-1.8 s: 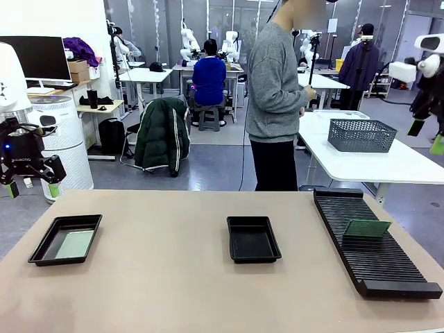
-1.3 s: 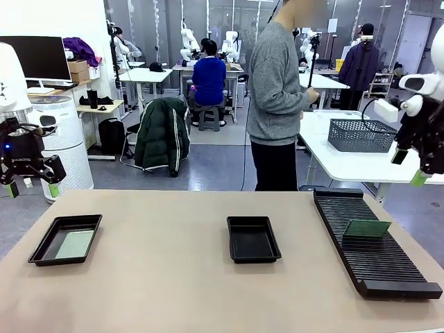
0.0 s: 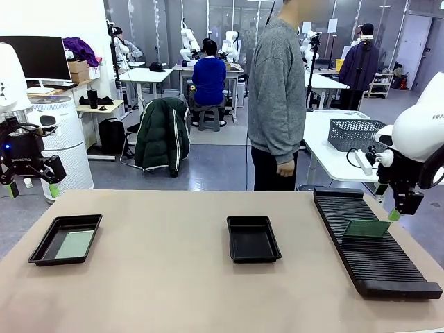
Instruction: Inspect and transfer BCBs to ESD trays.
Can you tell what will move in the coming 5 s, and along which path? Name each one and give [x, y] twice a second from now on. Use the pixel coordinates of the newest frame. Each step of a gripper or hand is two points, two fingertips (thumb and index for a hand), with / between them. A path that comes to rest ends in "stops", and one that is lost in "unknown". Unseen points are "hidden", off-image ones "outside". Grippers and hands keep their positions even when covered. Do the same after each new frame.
green circuit board: [367, 229] [367, 229] [367, 229] [367, 229] [367, 229] [367, 229] [367, 229] [365, 228] [365, 227] [370, 220] [389, 198]
human hand: [293, 170]/[289, 176] [296, 173]/[292, 178] [300, 176]/[296, 181] [300, 174]/[296, 179] [300, 170]/[296, 175] [299, 164]/[295, 170] [296, 163]/[291, 169] stops
robot's right gripper: [379, 195]/[392, 219] [375, 202]/[384, 225] [370, 208]/[377, 231] [365, 214]/[372, 237] [368, 217]/[373, 236] [368, 221]/[371, 234] [368, 224]/[370, 230] [369, 227]/[369, 227] [369, 226]/[369, 227] [373, 221]/[374, 221] [393, 199]/[394, 199]

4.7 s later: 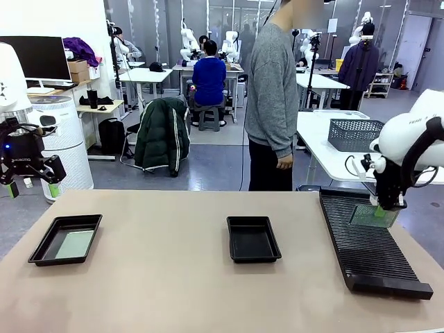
green circuit board: [374, 216] [398, 185] [422, 153] [435, 135] [436, 132] [436, 132] [431, 133] [402, 145] [346, 171] [299, 193] [285, 201]
human hand: [292, 162]/[288, 168] [294, 166]/[289, 172] [295, 170]/[291, 175] [297, 172]/[292, 178] [295, 174]/[289, 182] [297, 174]/[291, 182] [300, 172]/[295, 184] [301, 173]/[295, 186] [297, 174]/[291, 184] [293, 174]/[288, 183] [293, 174]/[288, 183]
robot's right gripper: [379, 214]/[379, 214] [405, 187]/[405, 187] [433, 152]/[433, 152] outside outside outside outside [419, 140]/[419, 141] [358, 167]/[358, 167] [299, 191]/[298, 190] [278, 199]/[278, 199]

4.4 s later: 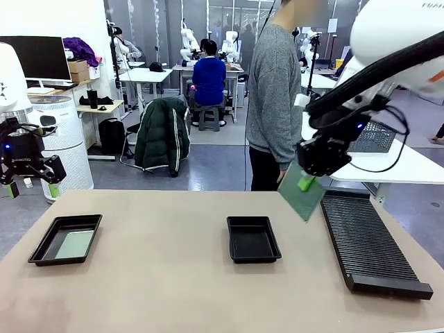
green circuit board: [302, 191] [288, 200] [274, 208] [262, 215] [255, 220] [248, 225] [246, 232] [245, 235] [246, 238] [247, 241] [248, 244]
human hand: [293, 174]/[288, 183] [293, 174]/[288, 183] [293, 174]/[288, 182] [293, 173]/[288, 181] [293, 171]/[288, 179] [293, 170]/[288, 177] [291, 166]/[286, 173] stops
robot's right gripper: [307, 188]/[306, 188] [281, 197]/[280, 197] [271, 205]/[270, 204] [263, 215]/[263, 215] [252, 217]/[251, 217] [247, 224]/[247, 224] [247, 231]/[246, 230] [246, 234]/[246, 234] [251, 238]/[241, 232] [261, 239]/[240, 228] [266, 228]/[240, 218]

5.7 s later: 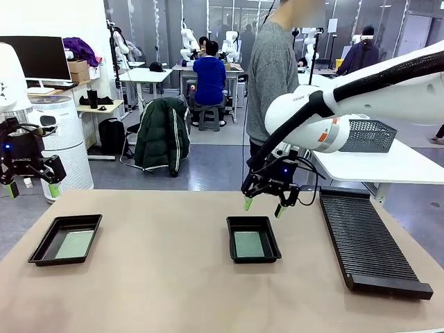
robot's left gripper: [54, 197]/[17, 197] [54, 197]/[17, 197] [54, 197]/[17, 197] [54, 197]/[17, 197] [54, 197]/[17, 197] [72, 188]/[36, 188] [125, 183]/[90, 184] [180, 181]/[147, 181] [210, 192]/[178, 192] [229, 206]/[198, 206] [237, 218]/[207, 218]
robot's right gripper: [276, 216]/[247, 209] [276, 216]/[247, 209] [276, 217]/[247, 209] [276, 217]/[247, 209] [276, 217]/[247, 209] [282, 217]/[254, 209] [310, 221]/[285, 209] [325, 221]/[303, 208] [332, 219]/[313, 205] stops

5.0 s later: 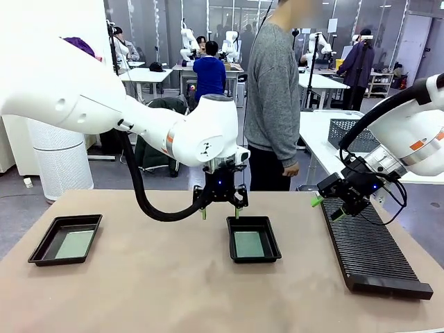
green circuit board: [248, 244] [248, 244] [248, 244] [248, 244] [246, 244] [246, 245] [246, 245] [234, 244] [223, 243] [207, 242] [173, 243]
black plastic tray: [253, 239] [253, 239] [253, 239] [253, 239] [250, 239] [250, 240] [249, 241] [235, 239] [221, 238] [203, 237] [169, 237]
human hand: [298, 170]/[294, 176] [300, 168]/[295, 173] [299, 164]/[294, 169] [296, 161]/[292, 166] [300, 159]/[295, 164] [298, 159]/[293, 165] [297, 160]/[292, 165] [296, 160]/[292, 166] [296, 161]/[291, 166] [296, 161]/[291, 167] [298, 164]/[293, 170]
robot's left gripper: [237, 218]/[207, 218] [242, 227]/[212, 227] [244, 235]/[217, 235] [237, 239]/[223, 239] [230, 237]/[229, 237] [230, 237]/[229, 237] [230, 237]/[229, 237] [230, 236]/[229, 236] [214, 233]/[213, 233] [184, 231]/[183, 231] [149, 232]/[148, 232]

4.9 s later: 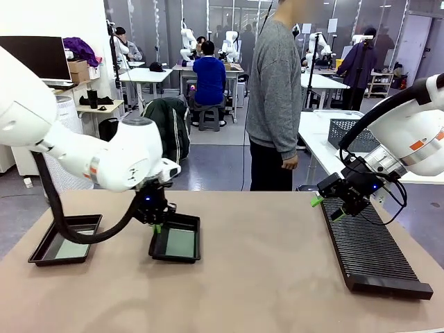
green circuit board: [180, 243] [145, 240] [134, 240] stops
black plastic tray: [176, 237] [140, 234] [129, 234] [128, 236] stops
human hand: [298, 163]/[293, 169] [299, 166]/[294, 172] [299, 170]/[294, 176] [300, 171]/[295, 179] [299, 171]/[294, 186] [297, 174]/[291, 186] [298, 174]/[293, 180] [298, 174]/[292, 180] stops
robot's left gripper: [157, 232]/[156, 232] [124, 227]/[123, 227] [112, 227]/[111, 227] [111, 232]/[110, 232] [117, 233]/[104, 234] [122, 232]/[96, 233] [125, 228]/[96, 229] [125, 215]/[94, 214] [123, 201]/[91, 199] stops

